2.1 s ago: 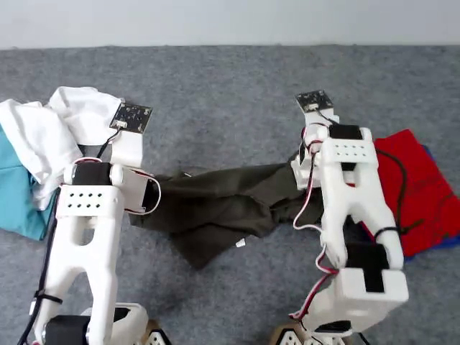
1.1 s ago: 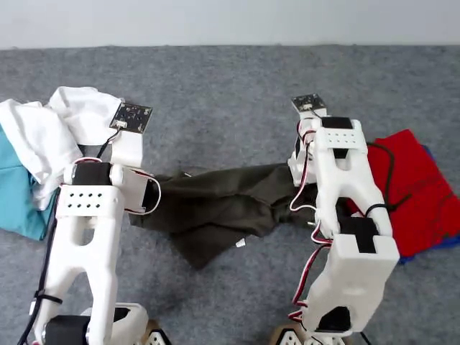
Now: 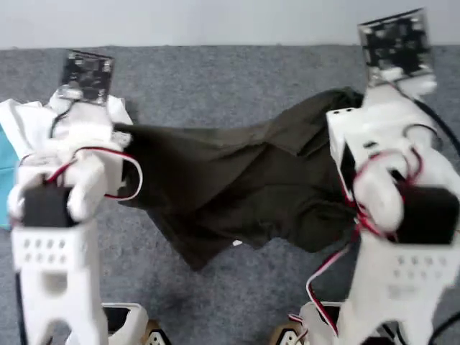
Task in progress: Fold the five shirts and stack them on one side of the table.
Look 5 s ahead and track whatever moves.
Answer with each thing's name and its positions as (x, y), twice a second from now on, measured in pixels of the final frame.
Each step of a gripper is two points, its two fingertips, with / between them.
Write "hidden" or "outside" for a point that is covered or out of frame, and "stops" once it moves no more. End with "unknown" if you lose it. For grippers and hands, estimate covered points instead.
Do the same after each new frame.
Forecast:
dark olive printed T-shirt: (241, 175) (252, 174) (261, 198) (255, 196) (236, 165) (223, 147) (219, 155) (221, 180) (224, 192) (224, 195) (232, 182)
left gripper: (109, 134)/(116, 134) (65, 125)/(77, 128) (47, 139)/(62, 143) (62, 130)/(75, 133) (91, 90)/(100, 91) (103, 66)/(110, 66) (106, 87)/(112, 88) (107, 146)/(113, 147) (111, 188)/(117, 188) (113, 219)/(119, 219) (82, 172)/(91, 172)
right gripper: (345, 99)/(354, 98) (415, 107)/(423, 107) (457, 140)/(459, 141) (442, 113)/(448, 114) (375, 49)/(385, 49) (330, 31)/(338, 31) (317, 53)/(324, 53) (317, 117)/(324, 117) (319, 176)/(325, 175) (318, 207)/(324, 205) (358, 186)/(363, 185)

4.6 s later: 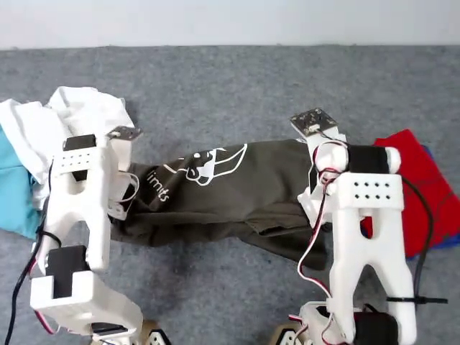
dark olive printed T-shirt: (224, 196) (234, 178) (244, 161) (251, 148) (246, 153) (241, 158) (235, 131) (219, 88) (218, 111) (218, 134) (217, 149)
left gripper: (114, 225)/(119, 226) (74, 159)/(84, 159) (35, 93)/(50, 92) (10, 44)/(27, 42) (39, 64)/(54, 64) (69, 85)/(81, 86) (100, 41)/(110, 41) (102, 0)/(110, 0) (102, 53)/(109, 53) (103, 106)/(109, 107) (103, 142)/(109, 142)
right gripper: (318, 213)/(324, 211) (369, 179)/(373, 179) (419, 146)/(421, 146) (456, 114)/(458, 115) (439, 90)/(446, 91) (421, 66)/(434, 68) (377, 23)/(387, 23) (346, 0)/(355, 0) (330, 62)/(337, 61) (313, 123)/(320, 123) (300, 186)/(306, 185)

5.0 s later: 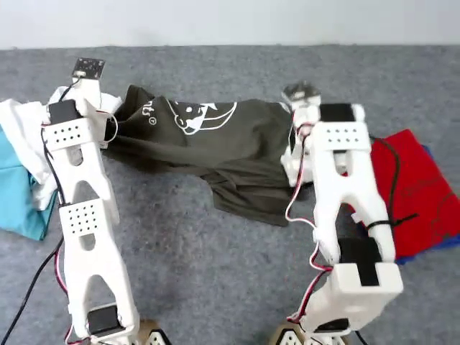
dark olive printed T-shirt: (217, 149) (215, 148) (213, 148) (211, 147) (209, 147) (208, 147) (210, 149) (215, 157) (224, 169) (231, 178) (237, 187)
left gripper: (103, 142)/(109, 142) (104, 147)/(115, 148) (105, 152)/(122, 153) (98, 149)/(118, 149) (85, 140)/(108, 137) (80, 136)/(104, 133) (80, 137)/(104, 134) (80, 137)/(102, 135) (85, 139)/(105, 139) (97, 146)/(122, 145) (109, 152)/(139, 152)
right gripper: (300, 186)/(306, 185) (293, 188)/(304, 185) (287, 190)/(303, 185) (283, 180)/(302, 176) (281, 163)/(302, 159) (276, 166)/(296, 163) (276, 181)/(288, 178) (285, 191)/(292, 190) (298, 204)/(304, 203) (308, 220)/(315, 219) (319, 236)/(326, 235)

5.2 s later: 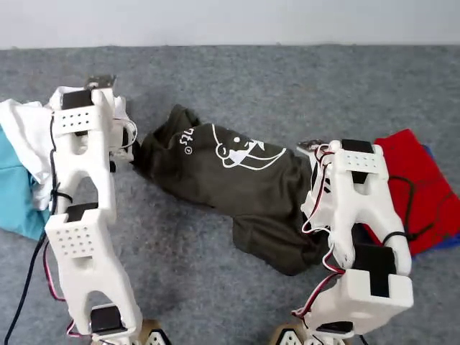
dark olive printed T-shirt: (237, 187) (237, 187) (235, 186) (231, 187) (225, 194) (219, 201) (220, 202) (219, 197) (215, 174) (219, 147) (239, 189)
left gripper: (114, 170)/(139, 165) (122, 167)/(146, 164) (132, 165)/(148, 163) (131, 168)/(137, 169) (114, 193)/(121, 194) (107, 227)/(114, 228) (109, 231)/(115, 232) (105, 224)/(112, 225) (93, 188)/(99, 189) (89, 158)/(96, 158) (72, 191)/(90, 193)
right gripper: (319, 236)/(326, 235) (319, 236)/(326, 235) (319, 236)/(326, 235) (319, 236)/(326, 235) (318, 239)/(328, 239) (306, 242)/(324, 242) (298, 234)/(316, 229) (307, 225)/(314, 222) (322, 179)/(328, 176) (324, 134)/(331, 131) (348, 162)/(355, 161)

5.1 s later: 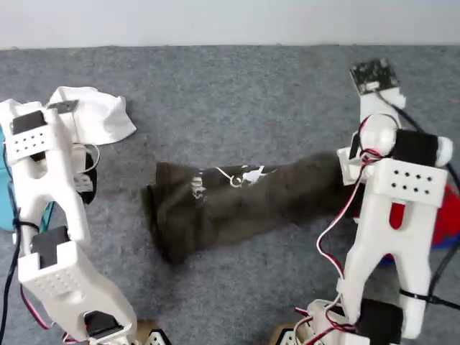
left gripper: (68, 201)/(88, 203) (98, 210)/(119, 213) (122, 227)/(141, 234) (152, 250)/(172, 262) (160, 259)/(178, 276) (166, 267)/(172, 272) (150, 211)/(156, 214) (141, 218)/(147, 221) (141, 220)/(147, 222) (141, 224)/(147, 226) (141, 224)/(147, 226)
right gripper: (354, 172)/(362, 171) (344, 183)/(351, 182) (335, 219)/(342, 218) (333, 226)/(340, 225) (333, 226)/(340, 225) (333, 226)/(340, 225) (333, 228)/(341, 226) (343, 225)/(363, 222) (335, 231)/(358, 226) (326, 220)/(346, 216) (320, 213)/(328, 211)

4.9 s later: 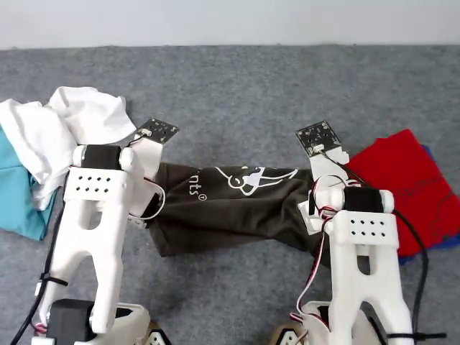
dark olive printed T-shirt: (248, 208) (251, 204) (255, 201) (259, 200) (259, 199) (259, 198) (259, 198) (259, 198) (259, 188) (252, 161) (244, 190)
left gripper: (141, 224)/(147, 226) (141, 224)/(147, 226) (141, 224)/(147, 227) (142, 225)/(147, 227) (142, 227)/(148, 229) (142, 225)/(148, 227) (141, 220)/(147, 222) (140, 216)/(146, 218) (135, 173)/(142, 175) (77, 89)/(89, 90) (16, 91)/(29, 91)
right gripper: (319, 224)/(327, 221) (326, 173)/(334, 171) (336, 139)/(344, 138) (346, 137)/(354, 137) (338, 160)/(347, 159) (336, 163)/(345, 162) (337, 153)/(345, 152) (338, 143)/(346, 142) (361, 110)/(370, 109) (424, 76)/(431, 76) (459, 108)/(459, 111)

